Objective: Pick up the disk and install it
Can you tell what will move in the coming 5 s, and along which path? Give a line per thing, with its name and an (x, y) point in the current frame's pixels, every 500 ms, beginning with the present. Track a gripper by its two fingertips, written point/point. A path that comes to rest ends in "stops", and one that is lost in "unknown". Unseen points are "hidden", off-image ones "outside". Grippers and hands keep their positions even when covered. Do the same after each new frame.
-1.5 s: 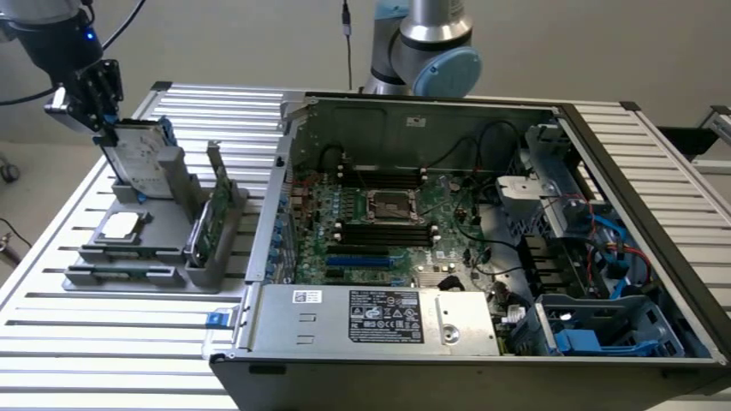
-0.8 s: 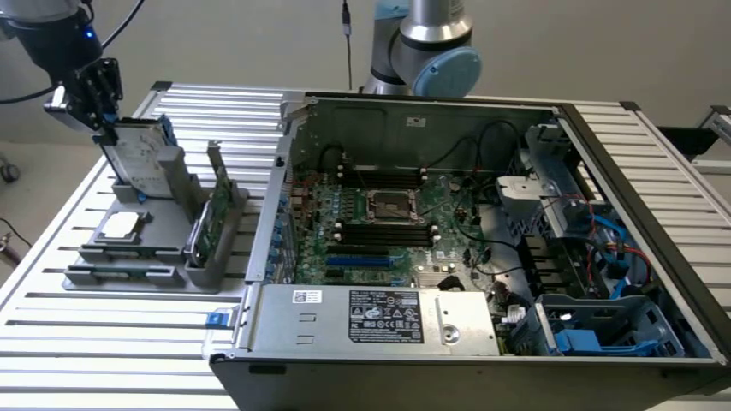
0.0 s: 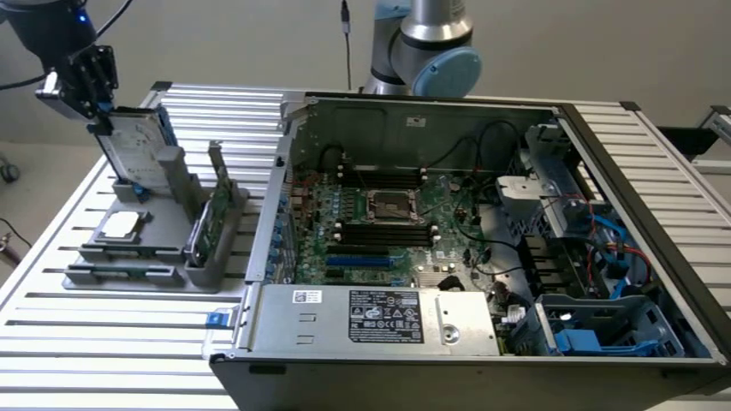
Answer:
hard disk in blue caddy: (139, 150) (132, 143) (124, 136) (122, 133) (121, 131) (122, 131) (123, 132) (125, 132) (128, 133) (132, 134) (137, 134)
gripper: (115, 127)/(109, 137) (110, 117)/(103, 127) (105, 106)/(97, 116) (101, 100)/(94, 110) (101, 100)/(94, 110) (103, 100)/(95, 110) (104, 101)/(96, 111) (105, 102)/(98, 112) (109, 103)/(102, 112) (114, 104)/(107, 113) (119, 106)/(113, 115)

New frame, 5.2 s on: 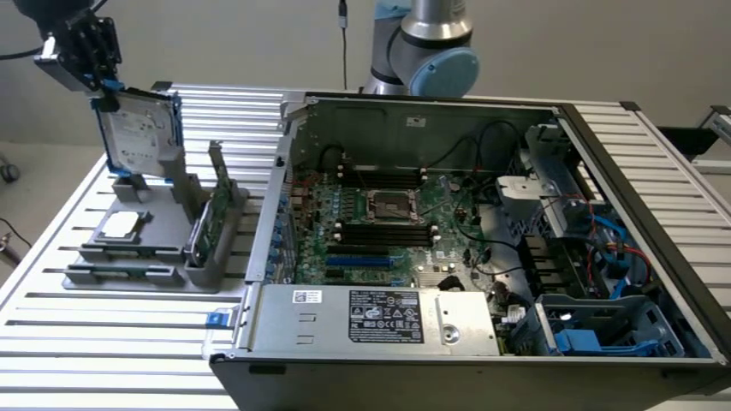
gripper: (121, 106)/(115, 115) (122, 106)/(116, 115) (122, 108)/(116, 117) (123, 110)/(117, 120) (124, 113)/(118, 122) (125, 116)/(119, 125) (125, 118)/(119, 127) (123, 119)/(117, 128) (120, 120)/(114, 130) stops

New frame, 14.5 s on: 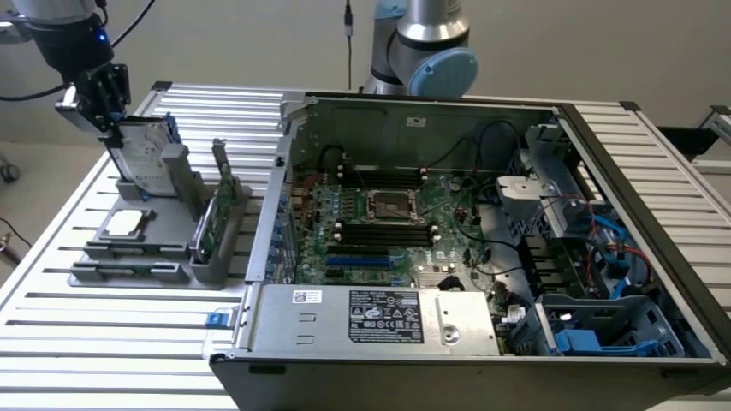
hard disk in blue caddy: (146, 156) (146, 156) (146, 156) (146, 156) (146, 156) (146, 156) (145, 154) (143, 149) (139, 139) (136, 128) (136, 114)
gripper: (126, 141)/(120, 150) (127, 141)/(120, 150) (127, 141)/(121, 150) (127, 141)/(121, 151) (127, 141)/(121, 151) (127, 141)/(121, 150) (126, 139)/(120, 149) (124, 135)/(117, 144) (118, 124)/(111, 133) (112, 111)/(104, 120) (104, 97)/(97, 106)

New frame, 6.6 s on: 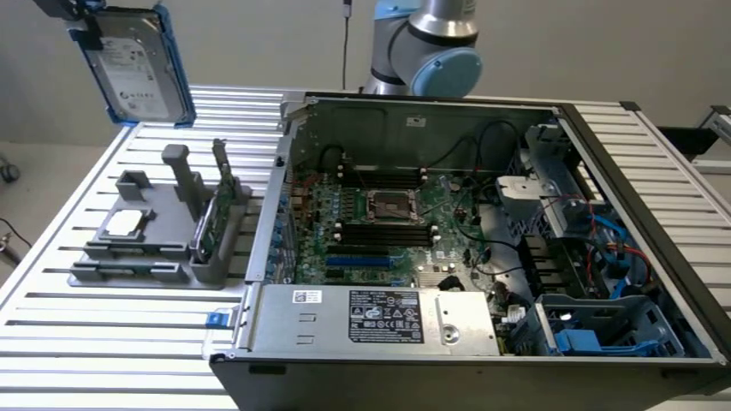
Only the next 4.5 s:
hard disk in blue caddy: (136, 66) (148, 58) (160, 50) (173, 42) (185, 34) (201, 29) (218, 26) (237, 24) (258, 24) (276, 25)
gripper: (107, 49)/(98, 57) (116, 33)/(107, 41) (126, 19)/(118, 27) (139, 7)/(131, 15) (155, 2)/(148, 9) outside/(165, 5) outside/(184, 0) outside outside outside

